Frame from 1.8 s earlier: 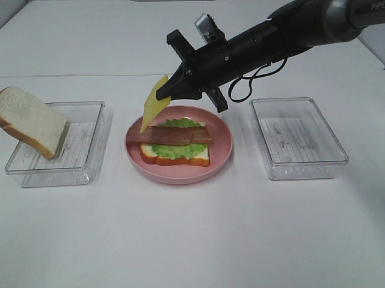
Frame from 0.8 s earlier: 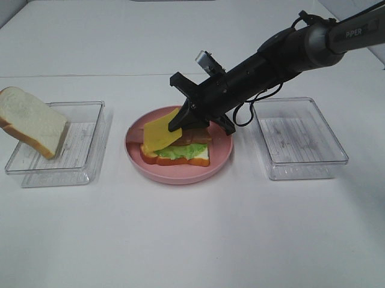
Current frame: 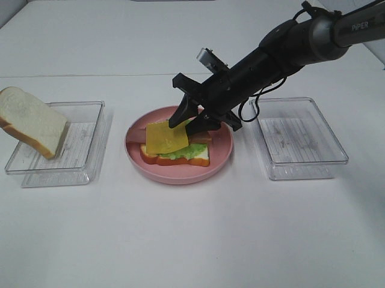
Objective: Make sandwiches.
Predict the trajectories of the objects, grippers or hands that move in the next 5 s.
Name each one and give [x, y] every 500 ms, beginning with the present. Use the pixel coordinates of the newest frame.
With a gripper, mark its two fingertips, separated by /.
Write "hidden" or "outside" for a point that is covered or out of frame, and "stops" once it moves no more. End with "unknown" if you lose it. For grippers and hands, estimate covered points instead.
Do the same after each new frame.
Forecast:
right gripper: [170, 126]/[187, 133] [182, 112]/[209, 120] [236, 81]/[288, 80] [293, 98]/[336, 97] [349, 115]/[384, 114] outside outside outside outside outside outside

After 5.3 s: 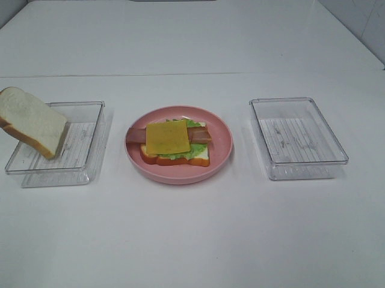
white bread slice: [32, 122] [32, 122] [32, 122] [32, 122] [32, 122] [32, 122] [33, 122] [34, 120] [40, 98] [82, 57] [162, 94]
left gripper: outside outside outside outside outside [35, 100]/[8, 120] [40, 107]/[18, 123] [30, 108]/[23, 114] [36, 85]/[29, 91] [77, 42]/[70, 49] [158, 80]/[151, 87]

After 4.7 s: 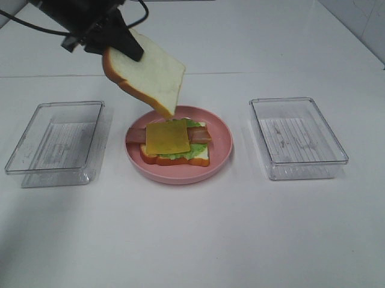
white bread slice: [146, 74] [177, 112] [183, 124] [182, 130] [181, 131] stops
left gripper: [140, 59]/[133, 66] [173, 98]/[166, 105] [179, 112]/[172, 119] [183, 112]/[164, 128] [142, 96]/[109, 102] [97, 79]/[50, 72] outside outside outside outside outside

